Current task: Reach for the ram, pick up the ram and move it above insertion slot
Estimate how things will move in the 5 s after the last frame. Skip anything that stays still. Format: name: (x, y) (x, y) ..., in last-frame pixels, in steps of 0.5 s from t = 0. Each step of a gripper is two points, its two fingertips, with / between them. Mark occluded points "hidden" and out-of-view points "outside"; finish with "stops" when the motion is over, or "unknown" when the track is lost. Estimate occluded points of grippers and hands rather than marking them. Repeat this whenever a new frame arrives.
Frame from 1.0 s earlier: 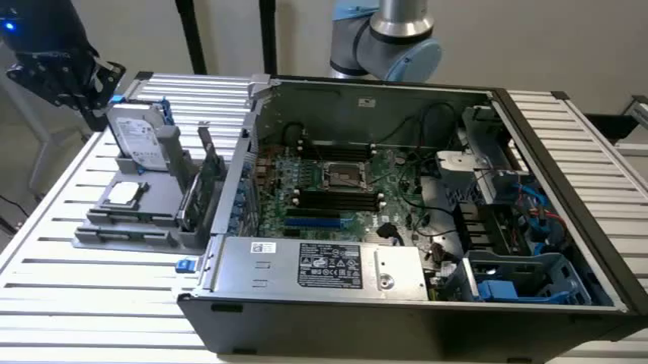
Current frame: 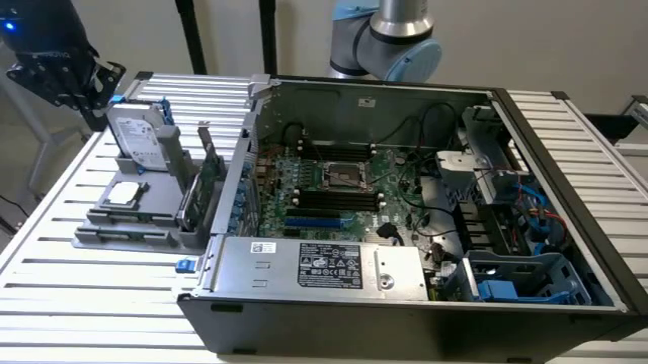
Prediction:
gripper: (102, 129)/(101, 129) (101, 130)/(100, 130) (102, 136)/(101, 136) (105, 145)/(105, 145) (103, 156)/(103, 156) (102, 168)/(101, 168) (102, 174)/(101, 173) stops

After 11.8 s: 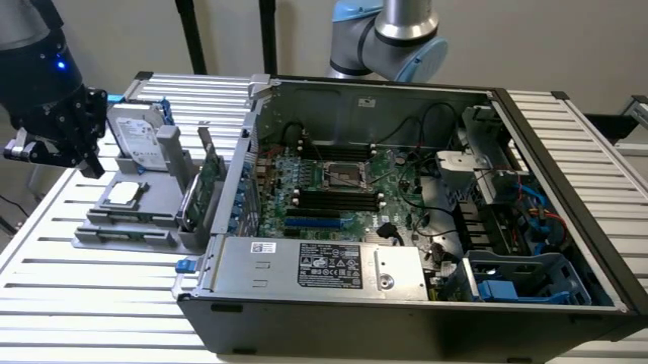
gripper: (96, 177)/(96, 177) (97, 177)/(96, 177) (100, 173)/(93, 181) (104, 174)/(95, 186) (107, 179)/(98, 191) (109, 184)/(101, 196) (112, 188)/(103, 200) (114, 193)/(106, 204) (116, 197)/(108, 208) (118, 201)/(110, 213) (120, 205)/(112, 217)

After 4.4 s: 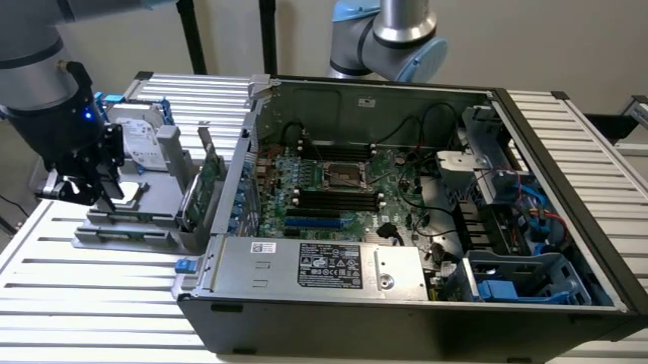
gripper: (118, 200)/(110, 212) (120, 204)/(112, 216) (122, 208)/(114, 220) (124, 212)/(116, 223) (125, 216)/(118, 227) (127, 219)/(120, 231) (129, 223)/(122, 234) (130, 226)/(123, 237) stops

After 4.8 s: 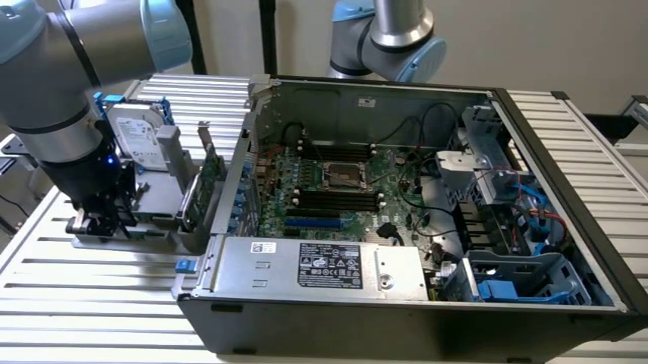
green RAM stick: (124, 235) (124, 235) (124, 235) (124, 234) (124, 234) (124, 234) (124, 234) (121, 230) (119, 226) (116, 221) (113, 213)
gripper: (130, 228)/(124, 239) (131, 228)/(125, 240) (131, 229)/(125, 241) (131, 230)/(126, 241) (129, 235)/(128, 236) (129, 235)/(128, 236) (129, 235)/(128, 236) (129, 234)/(128, 236) (127, 231)/(126, 233) (122, 224)/(121, 226) (117, 215)/(116, 217)

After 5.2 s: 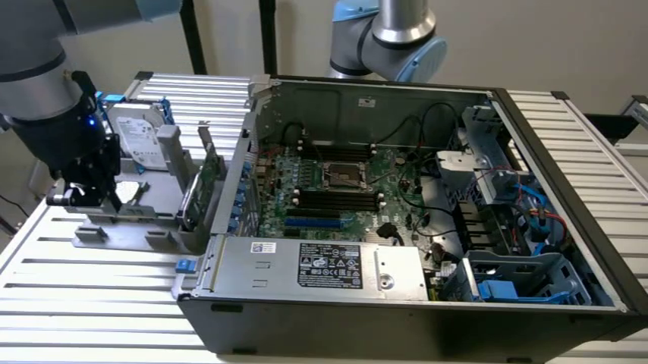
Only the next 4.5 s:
green RAM stick: (111, 210) (106, 199) (106, 187) (112, 176) (118, 164) (127, 152) (143, 147) (160, 144) (179, 142) (198, 141)
gripper: (115, 211)/(114, 213) (112, 201)/(111, 203) (111, 190)/(110, 192) (113, 178)/(112, 180) (123, 166)/(122, 167) (135, 153)/(134, 155) (151, 146)/(150, 147) (170, 143)/(170, 145) (190, 141)/(189, 143) (209, 140)/(209, 142)

